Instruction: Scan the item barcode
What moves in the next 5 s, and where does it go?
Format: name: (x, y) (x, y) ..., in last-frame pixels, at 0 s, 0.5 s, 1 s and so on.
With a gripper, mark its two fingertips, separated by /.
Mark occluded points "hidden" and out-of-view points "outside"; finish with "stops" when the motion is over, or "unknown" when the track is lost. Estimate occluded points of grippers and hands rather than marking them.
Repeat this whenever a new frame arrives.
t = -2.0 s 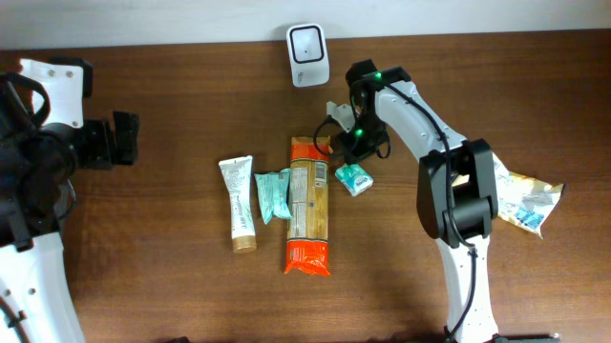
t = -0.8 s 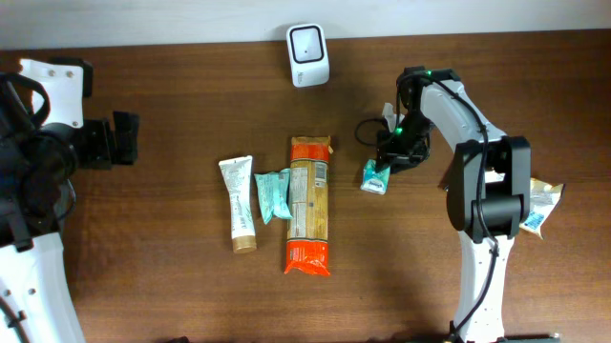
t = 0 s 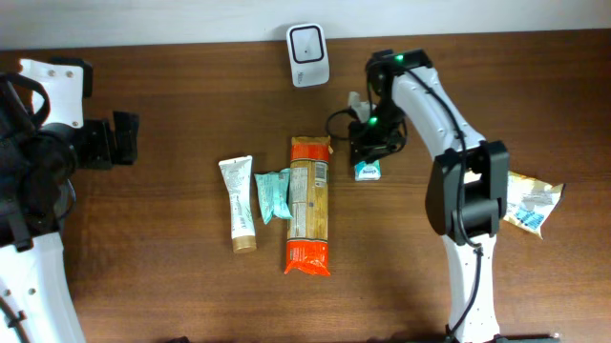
small teal tissue pack: (367, 165) (367, 165) (367, 165) (360, 129) (398, 82) hidden hidden hidden hidden (442, 159) (443, 158)
robot's right gripper: (349, 163)/(361, 161) (346, 151)/(357, 147) (372, 170)/(385, 170) (356, 156)/(356, 156) (388, 94)/(388, 94) (336, 48)/(336, 48) (325, 29)/(326, 28) (324, 42)/(324, 41) (445, 149)/(445, 149) (358, 156)/(378, 158) (264, 250)/(283, 246)

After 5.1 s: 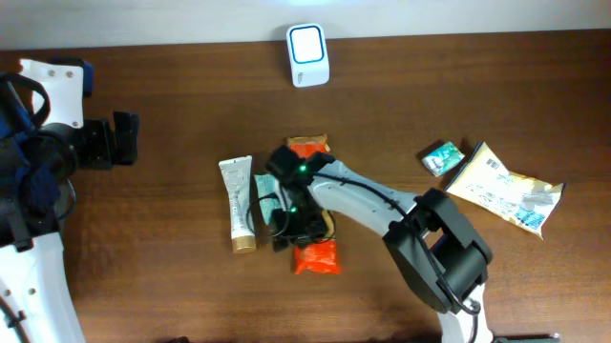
orange spaghetti packet: (312, 205) (336, 149) (343, 151) (347, 161) (355, 148) (369, 78) (311, 116) (304, 76) (297, 37) (288, 8) (310, 37)
mint green wipes pouch: (272, 197) (274, 198) (275, 209) (276, 221) (277, 228) stops
robot's right gripper: (276, 248)/(296, 245) (350, 141)/(369, 144) (314, 142)/(325, 149) (352, 185)/(369, 184) (365, 163)/(365, 163) (356, 52)/(356, 52) (322, 112)/(350, 94) (324, 130)/(326, 126) (321, 72)/(323, 70) (307, 32)/(308, 29) (300, 44)/(302, 42)

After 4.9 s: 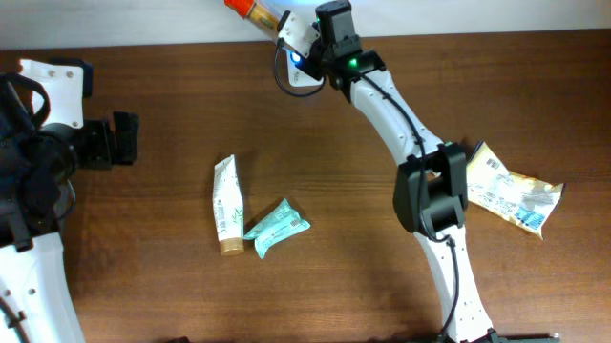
orange spaghetti packet: (277, 21) (443, 103) (466, 162) stops
mint green wipes pouch: (277, 228) (277, 228) (277, 228) (277, 228) (276, 230) (275, 232) (283, 228) (294, 222) stops
pale yellow snack bag: (505, 191) (505, 191) (513, 200) stops
robot's right gripper: (297, 41)/(298, 39) (446, 117)/(449, 118) (450, 136)/(477, 146) (281, 195)/(281, 195) (261, 235)/(271, 233) (244, 231)/(257, 226) (278, 238)/(286, 234) (320, 186)/(331, 182) (310, 204)/(319, 200) (314, 227)/(316, 226) (297, 192)/(307, 163)

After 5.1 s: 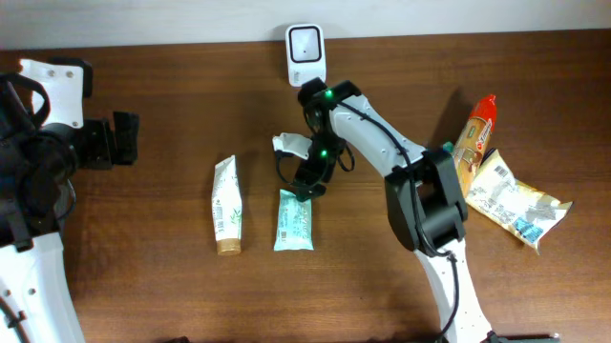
mint green wipes pouch: (294, 220) (294, 222) (309, 124) (339, 78) (335, 47) (321, 16) (329, 7) (327, 18) (411, 102) (496, 182) (496, 182)
robot's right gripper: (298, 198)/(306, 172) (292, 207)/(295, 195) (318, 108)/(318, 108) (360, 52)/(360, 52) (368, 86)/(369, 86) (317, 27)/(317, 26) (324, 10)/(324, 9) (308, 25)/(308, 25) (477, 115)/(477, 115) (415, 116)/(439, 122) (211, 185)/(246, 174)

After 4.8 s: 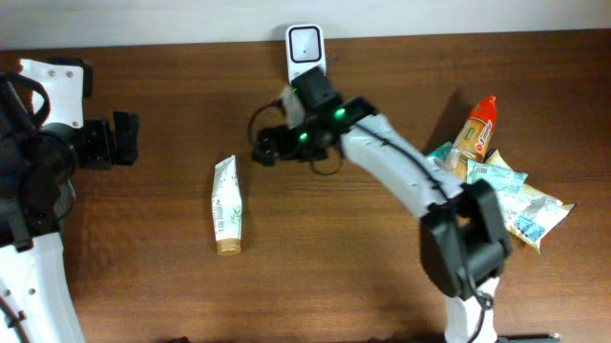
white tube with gold cap: (226, 206) (231, 207) (268, 214) (291, 216) (294, 216) (299, 219) (301, 218) (312, 212) (323, 206) (331, 202) (327, 184)
robot's right gripper: (249, 158)/(286, 154) (215, 196)/(228, 190) (271, 208)/(273, 206) (274, 224)/(291, 211) (334, 206)/(351, 198) (290, 193)/(306, 188) (308, 208)/(325, 207) (291, 219)/(309, 223) (311, 216)/(311, 216) (333, 206)/(334, 205) (328, 221)/(329, 221)

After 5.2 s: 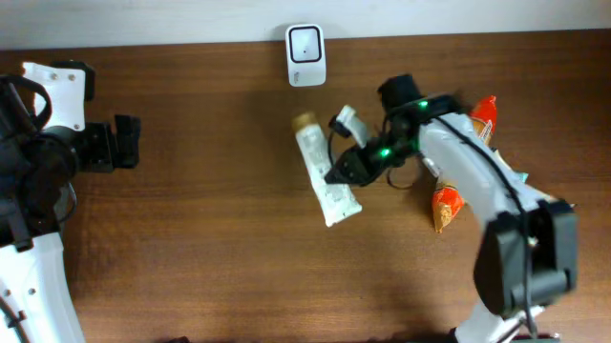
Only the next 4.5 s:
white tube with gold cap: (326, 171) (347, 125) (339, 80) (335, 47) (353, 80) (412, 196) (420, 199) stops
robot's left gripper: (72, 117)/(138, 121) (73, 119)/(138, 122) (73, 120)/(139, 123) (73, 120)/(139, 123) (74, 121)/(139, 124) (74, 121)/(139, 124) (74, 121)/(139, 124) (74, 121)/(139, 124) (74, 121)/(139, 124) (94, 136)/(158, 142)
robot's right gripper: (327, 178)/(327, 178) (347, 139)/(347, 138) (337, 50)/(337, 50) (337, 51)/(337, 51) (354, 51)/(354, 51) (407, 203)/(413, 203) (403, 139)/(464, 123) (448, 146)/(514, 135) (419, 210)/(470, 202) (419, 211)/(470, 202)

